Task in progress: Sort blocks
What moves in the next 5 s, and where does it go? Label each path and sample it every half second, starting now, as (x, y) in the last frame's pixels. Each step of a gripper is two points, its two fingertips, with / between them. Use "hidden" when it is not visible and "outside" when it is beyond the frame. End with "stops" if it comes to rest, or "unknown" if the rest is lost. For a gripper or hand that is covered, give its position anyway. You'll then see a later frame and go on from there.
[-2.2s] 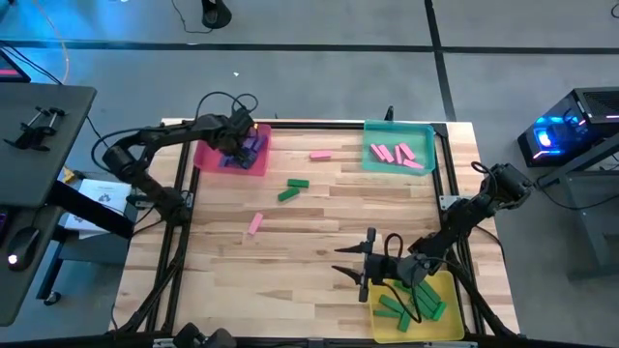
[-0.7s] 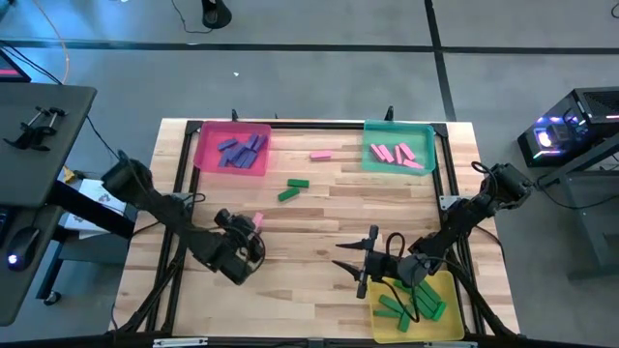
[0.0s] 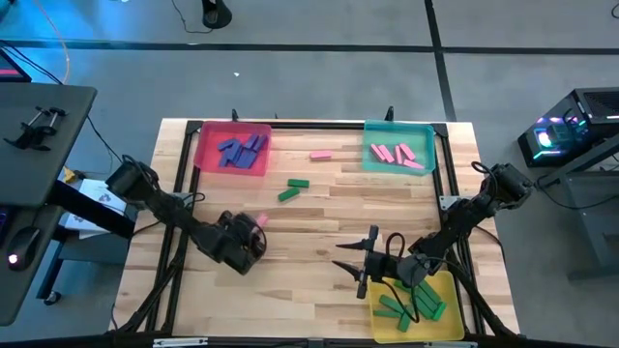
pink block: (259, 224) (273, 236) (281, 240) (290, 244) (298, 247) (347, 197) (396, 146) hidden hidden (399, 142) (399, 142)
robot's left gripper: (253, 224)/(260, 231) (267, 233)/(268, 237) (291, 244)/(292, 249) (294, 245)/(295, 250) (294, 245)/(295, 252) (291, 236)/(294, 249) (291, 236)/(293, 248) (291, 236)/(293, 249) (277, 225)/(282, 236) (278, 206)/(283, 215) (282, 191)/(287, 200)
robot's right gripper: (333, 260)/(336, 247) (323, 266)/(323, 252) (306, 248)/(307, 236) (300, 255)/(299, 242) (298, 251)/(298, 245) (354, 178)/(358, 174) (395, 151)/(399, 149) (392, 147)/(402, 142) (368, 158)/(376, 151) (349, 207)/(357, 197) (347, 228)/(356, 218)

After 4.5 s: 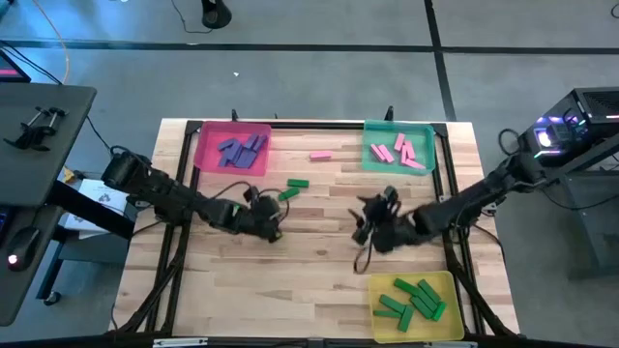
green block: (288, 194) (293, 198) (297, 202) (301, 212) (304, 229) (304, 230) (309, 246) (311, 249) (330, 260) (383, 298) (393, 296)
robot's left gripper: (278, 206)/(283, 215) (282, 191)/(287, 200) (286, 194)/(291, 202) (295, 219)/(296, 224) (298, 226)/(299, 239) (299, 228)/(299, 237) (303, 245)/(303, 249) (307, 248)/(306, 252) (307, 244)/(307, 255) stops
robot's right gripper: (349, 207)/(357, 197) (347, 228)/(356, 218) (342, 227)/(350, 217) (341, 229)/(349, 219) (340, 229)/(348, 219) (321, 246)/(324, 234) (309, 254)/(310, 241) (312, 255)/(313, 243) (323, 259)/(324, 254) (389, 310)/(389, 305) (399, 301)/(401, 295)

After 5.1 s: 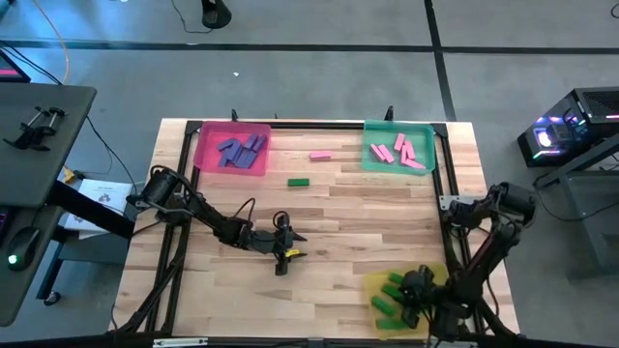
robot's left gripper: (307, 242)/(307, 255) (307, 242)/(307, 255) (307, 242)/(307, 255) (310, 244)/(310, 257) (281, 253)/(280, 266) (271, 250)/(271, 264) (271, 249)/(272, 262) (271, 248)/(272, 261) (274, 243)/(275, 257) (280, 234)/(283, 247) (288, 205)/(291, 217)
robot's right gripper: (395, 298)/(398, 292) (395, 293)/(398, 286) (373, 255)/(377, 246) (331, 211)/(334, 202) (309, 170)/(313, 156) (318, 163)/(320, 150) (326, 166)/(327, 159) (344, 175)/(344, 172) (384, 153)/(386, 150) (396, 157)/(403, 151) (382, 162)/(389, 156)

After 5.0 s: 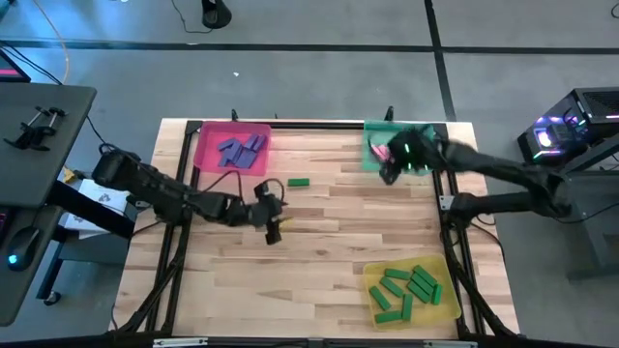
green block: (299, 183) (302, 182) (306, 181) (308, 198) (309, 211) (310, 210) (313, 206) (317, 232) (319, 240) (346, 263) (387, 292)
robot's left gripper: (288, 205)/(291, 217) (295, 183)/(297, 194) (296, 181)/(298, 191) (301, 208)/(301, 216) (306, 209)/(306, 217) (304, 203)/(305, 211) (305, 207)/(306, 214) (312, 230)/(312, 231) (314, 241)/(314, 243) (314, 242)/(313, 248) (313, 242)/(312, 249)
robot's right gripper: (382, 162)/(389, 156) (365, 217)/(367, 207) (355, 238)/(357, 226) (344, 250)/(345, 237) (344, 249)/(345, 237) (344, 249)/(346, 237) (344, 250)/(345, 238) (340, 250)/(342, 238) (320, 250)/(321, 238) (334, 255)/(334, 253) (405, 305)/(405, 303)

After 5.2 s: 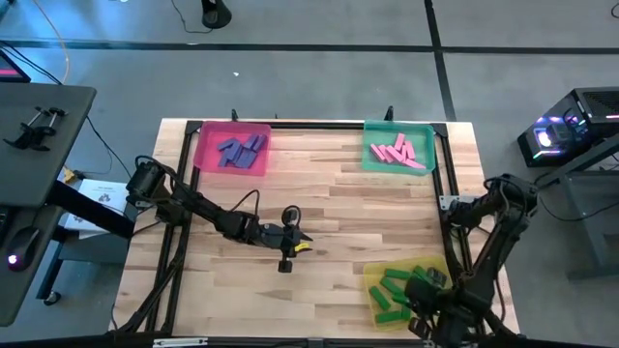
green block: (403, 302) hidden (403, 288) stops
robot's left gripper: (313, 242)/(312, 249) (312, 243)/(312, 250) (308, 237)/(308, 246) (290, 228)/(291, 236) (265, 210)/(266, 219) (246, 186)/(246, 190) (241, 188)/(241, 188) (239, 199)/(239, 199) (240, 201)/(240, 201) (239, 210)/(239, 210) (243, 210)/(243, 210)
robot's right gripper: (409, 303)/(410, 301) (407, 297)/(410, 289) (416, 243)/(422, 236) (419, 252)/(423, 245) (396, 253)/(399, 244) (368, 230)/(367, 222) (382, 215)/(379, 206) (390, 221)/(387, 212) (393, 220)/(393, 219) stops

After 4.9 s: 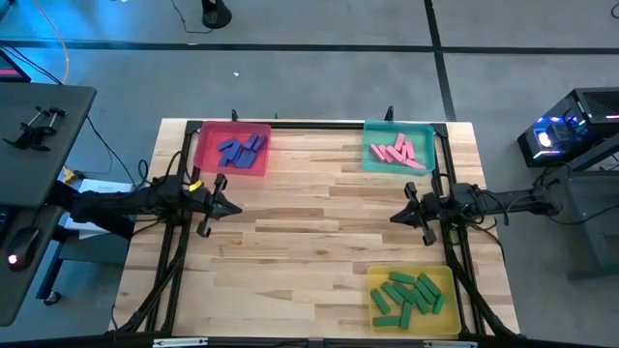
robot's right gripper: (390, 220)/(390, 220) (389, 221)/(389, 220) (389, 220)/(389, 220) (387, 212)/(387, 212) (388, 211)/(388, 211) (387, 212)/(387, 212) (388, 209)/(388, 209) stops

